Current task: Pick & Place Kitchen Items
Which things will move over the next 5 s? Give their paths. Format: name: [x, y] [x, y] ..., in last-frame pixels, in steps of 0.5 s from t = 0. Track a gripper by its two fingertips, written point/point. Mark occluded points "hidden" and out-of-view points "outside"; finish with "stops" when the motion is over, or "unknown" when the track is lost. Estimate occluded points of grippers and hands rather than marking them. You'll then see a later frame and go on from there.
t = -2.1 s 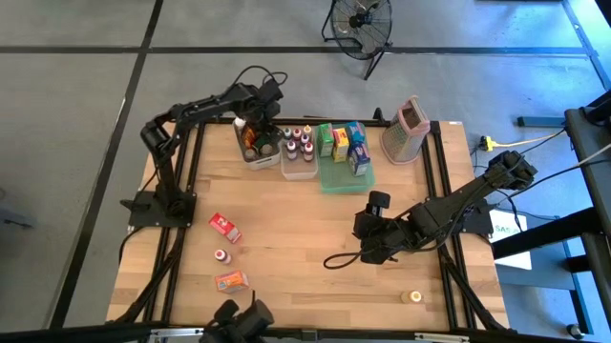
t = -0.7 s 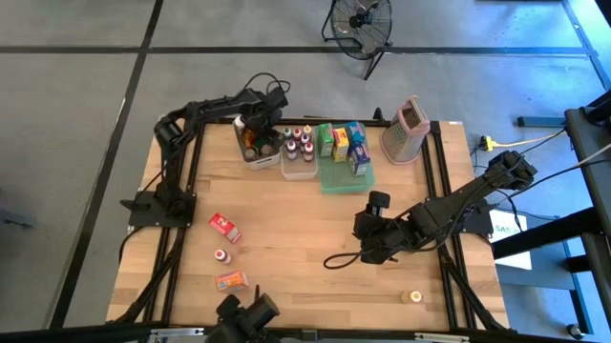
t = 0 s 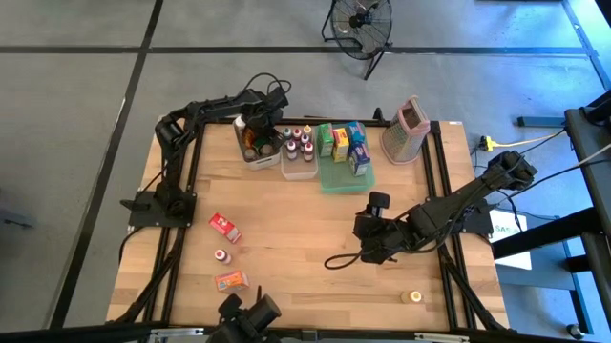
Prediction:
robot's left gripper: [265, 137]/[270, 141] [266, 131]/[271, 135] [266, 133]/[271, 137] [265, 130]/[270, 136] [267, 128]/[272, 133] [268, 123]/[274, 127] [266, 123]/[272, 128] [263, 122]/[270, 126] [266, 124]/[272, 128] [260, 126]/[266, 129] [259, 125]/[265, 128]

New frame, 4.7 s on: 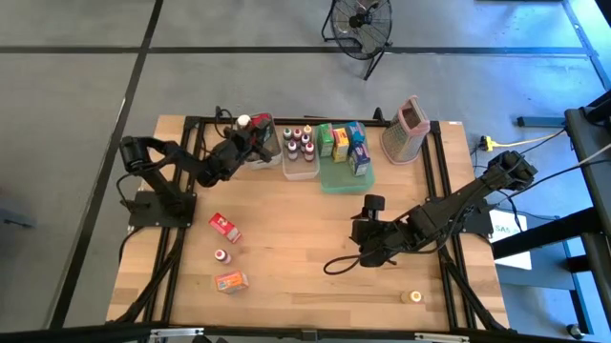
robot's left gripper: [260, 126]/[266, 129] [263, 125]/[269, 128] [263, 127]/[269, 130] [262, 126]/[270, 131] [264, 123]/[272, 128] [265, 133]/[272, 140] [266, 175]/[268, 186] [265, 187]/[265, 201] [263, 181]/[264, 204] [244, 205]/[240, 226] [222, 215]/[217, 234]
robot's right gripper: [350, 237]/[351, 219] [349, 238]/[350, 220] [349, 239]/[350, 222] [348, 238]/[349, 221] [348, 238]/[349, 221] [348, 238]/[349, 221] [347, 241]/[349, 223] [345, 243]/[346, 225] [343, 244]/[344, 226] [328, 250]/[329, 230] [317, 236]/[320, 217]

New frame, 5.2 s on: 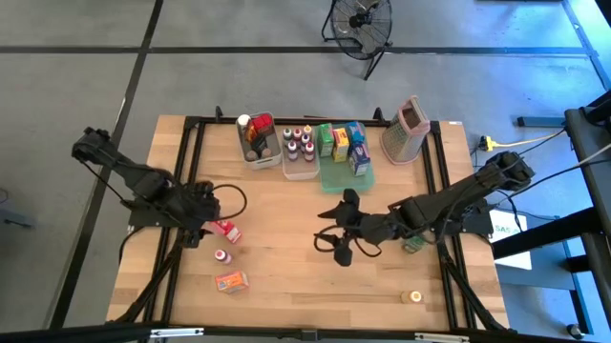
robot's right gripper: [314, 235]/[318, 217] [302, 250]/[305, 232] [301, 260]/[303, 241] stops

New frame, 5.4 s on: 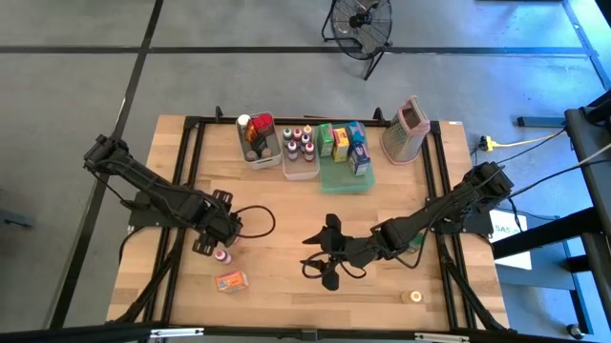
red and white carton: [225, 228] hidden hidden hidden hidden [289, 207] [292, 203] [293, 201] [294, 201] [308, 199] [350, 181]
robot's left gripper: [226, 217]/[219, 236] [224, 215]/[218, 233] [221, 220]/[218, 230] [226, 213]/[223, 223] [239, 203]/[237, 213] [269, 202]/[267, 212] [287, 197]/[285, 207] [289, 195]/[288, 205] [290, 195]/[289, 207] [294, 188]/[291, 206] [275, 174]/[275, 191]
robot's right gripper: [301, 262]/[303, 243] [301, 262]/[303, 243] [301, 262]/[303, 244] [300, 246]/[304, 227] [293, 228]/[298, 208] [288, 217]/[292, 194] [293, 211]/[296, 190] [294, 210]/[295, 196] [295, 208]/[295, 199] [306, 209]/[307, 200] [361, 185]/[365, 177]

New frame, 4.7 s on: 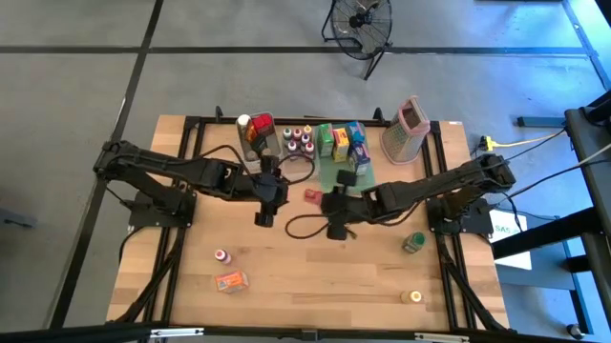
red and white carton: [317, 198] [371, 170] [354, 178] [358, 163] [354, 158] [349, 153] [345, 153] [345, 155] [344, 157] [344, 160] [350, 163]
robot's left gripper: [291, 184]/[289, 201] [268, 170]/[269, 187] [260, 171]/[262, 188] [260, 172]/[262, 189] [266, 172]/[269, 189] [267, 172]/[269, 189] [266, 172]/[269, 189] [267, 178]/[269, 195] stops
robot's right gripper: [322, 205]/[324, 196] [374, 180]/[379, 172] [367, 190]/[372, 183] [355, 171]/[363, 167] [351, 164]/[358, 161] [347, 159]/[354, 156] [342, 158]/[351, 155] [340, 159]/[352, 154] [339, 160]/[349, 155] [338, 161]/[349, 155] [339, 158]/[356, 150]

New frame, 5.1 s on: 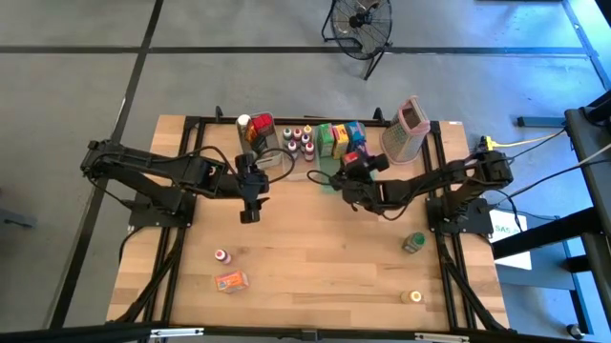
robot's left gripper: [267, 180]/[269, 198] [260, 190]/[260, 207] [223, 224]/[224, 241] [212, 239]/[214, 256] [198, 247]/[202, 265] [203, 248]/[206, 265] [212, 246]/[213, 263] [217, 240]/[219, 256] [219, 241]/[221, 257] stops
robot's right gripper: [341, 156]/[358, 148] [344, 162]/[362, 151] [340, 177]/[356, 163] [335, 184]/[349, 169] [331, 188]/[345, 172] [329, 187]/[342, 171] stops

